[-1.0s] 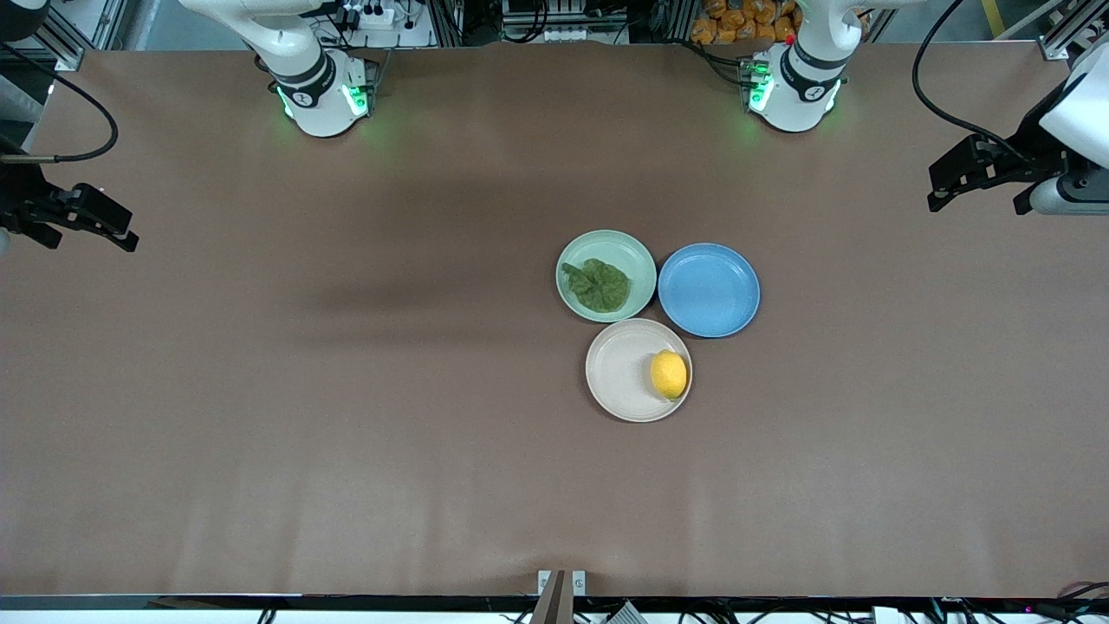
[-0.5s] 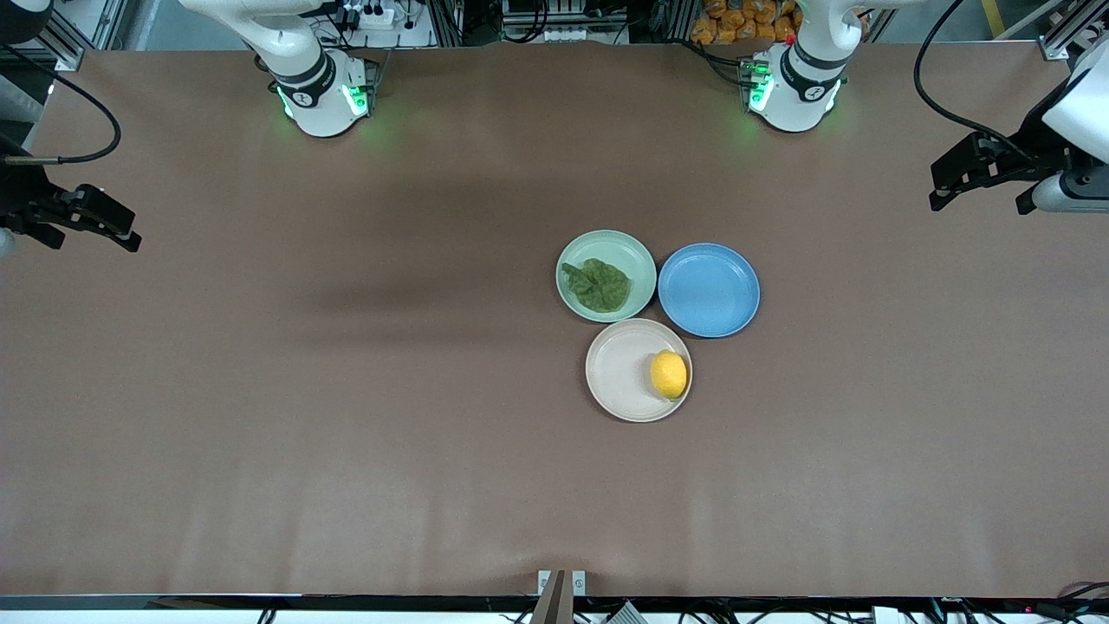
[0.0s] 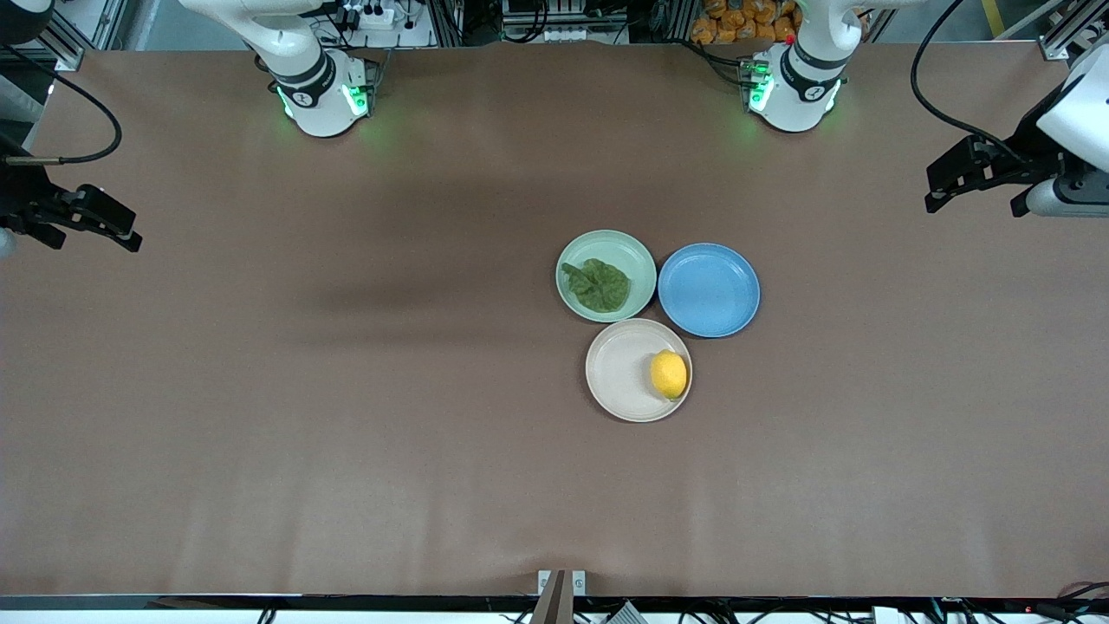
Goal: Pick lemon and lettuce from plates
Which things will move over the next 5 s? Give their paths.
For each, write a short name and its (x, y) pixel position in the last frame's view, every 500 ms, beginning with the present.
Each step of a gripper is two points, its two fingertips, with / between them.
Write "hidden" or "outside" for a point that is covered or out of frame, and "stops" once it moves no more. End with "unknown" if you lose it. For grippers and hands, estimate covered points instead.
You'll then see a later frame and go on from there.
yellow lemon: (669, 374) (669, 374) (669, 374) (669, 374) (669, 374) (669, 374) (669, 374) (666, 374) (664, 373) (701, 377) (761, 372)
green lettuce leaf: (596, 284) (596, 284) (596, 284) (596, 284) (596, 284) (596, 284) (596, 284) (594, 284) (591, 284) (506, 293) (366, 319)
robot's left gripper: (929, 208)/(1007, 211) (881, 246)/(953, 252) (760, 317)/(822, 315) (694, 379)/(745, 373) (677, 406)/(722, 396) (653, 395)/(697, 387) (644, 387)/(687, 379) (641, 385)/(684, 377) (648, 385)/(676, 379) (674, 396)/(703, 389) (752, 390)/(783, 382)
robot's right gripper: (65, 243)/(136, 246) (154, 243)/(222, 246) (352, 252)/(412, 262) (500, 251)/(548, 269) (554, 259)/(594, 280) (571, 261)/(608, 284) (569, 273)/(603, 293) (579, 284)/(590, 291) (582, 282)/(584, 283) (513, 285)/(515, 286) (325, 324)/(327, 324)

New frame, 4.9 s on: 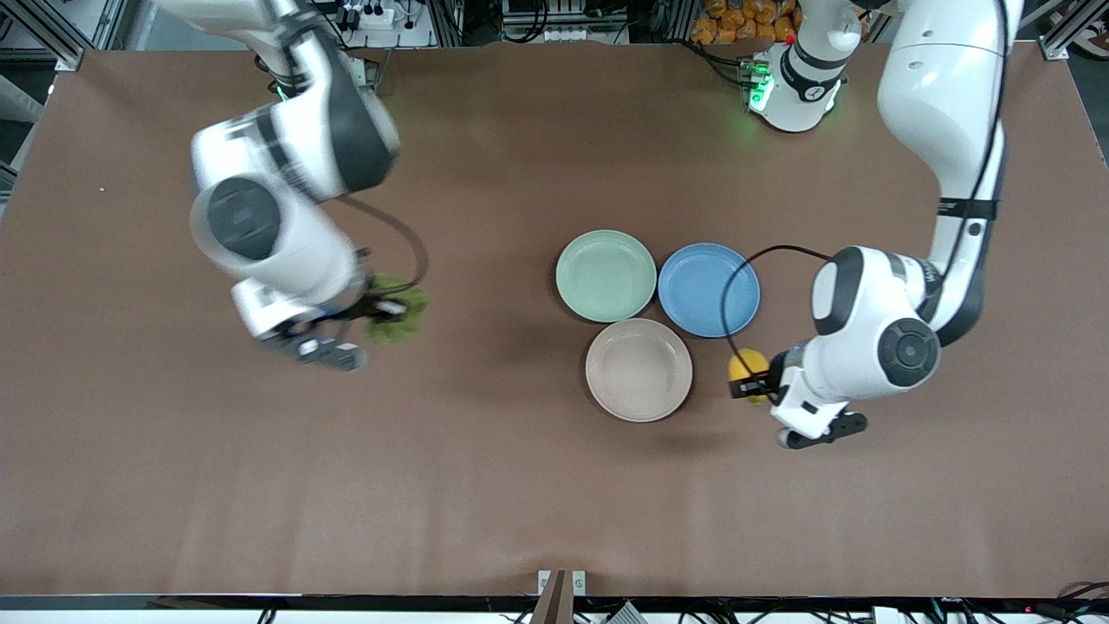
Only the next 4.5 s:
yellow lemon: (749, 373) (796, 370) (816, 381) stops
green lettuce leaf: (395, 310) (284, 343) (266, 369) (276, 377) stops
robot's left gripper: (733, 389)/(764, 381) (782, 384)/(814, 379) (805, 382)/(841, 379) (796, 384)/(843, 380) (787, 368)/(834, 364) (814, 312)/(862, 307) (836, 292)/(886, 286) (883, 293)/(942, 288) (940, 257)/(1013, 252) (943, 233)/(1019, 234)
robot's right gripper: (380, 314)/(382, 315) (231, 348)/(233, 349) (243, 375)/(251, 376) (201, 385)/(242, 392) (121, 350)/(176, 353) (17, 289)/(84, 291) outside/(42, 248) (39, 230)/(110, 227) (60, 247)/(129, 243) (54, 254)/(125, 250)

